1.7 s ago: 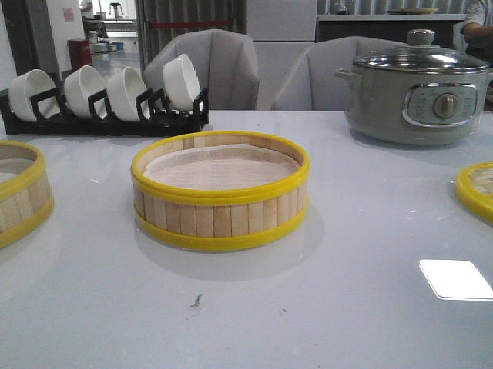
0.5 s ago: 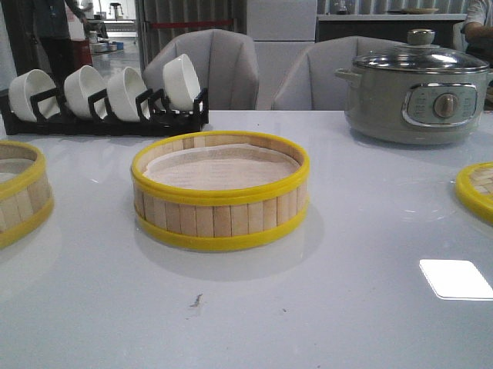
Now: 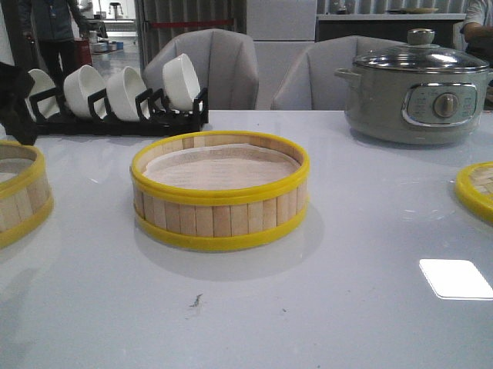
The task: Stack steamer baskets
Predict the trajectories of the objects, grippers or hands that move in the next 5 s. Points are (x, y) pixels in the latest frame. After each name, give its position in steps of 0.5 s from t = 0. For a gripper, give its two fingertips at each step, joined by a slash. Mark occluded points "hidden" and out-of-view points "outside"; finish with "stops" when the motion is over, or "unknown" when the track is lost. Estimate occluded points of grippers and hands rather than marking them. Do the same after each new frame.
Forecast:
bamboo steamer basket with yellow rims: (11, 194) (9, 194) (8, 194) (79, 140) (167, 92) (222, 135) (218, 142) stops
left gripper: (29, 145)/(0, 140) (36, 168)/(11, 163) (42, 192)/(23, 186) (140, 132)/(123, 127) (255, 75)/(238, 70) (313, 141)/(295, 134) (309, 155)/(291, 146) (313, 157)/(283, 143) (322, 99)/(289, 89) (330, 6)/(307, 6) outside

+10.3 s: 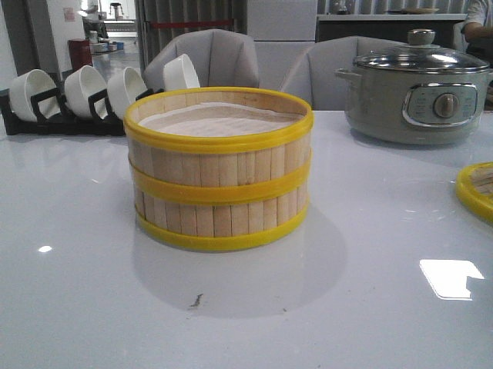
woven steamer lid with yellow rim: (484, 192) (478, 177) (424, 98) (278, 32) (258, 58) (238, 83) (224, 101) (220, 106) stops
right gripper: outside outside (450, 85)/(473, 84) outside outside outside (211, 72)/(234, 68) (207, 75)/(231, 72) (207, 75)/(231, 72) outside outside

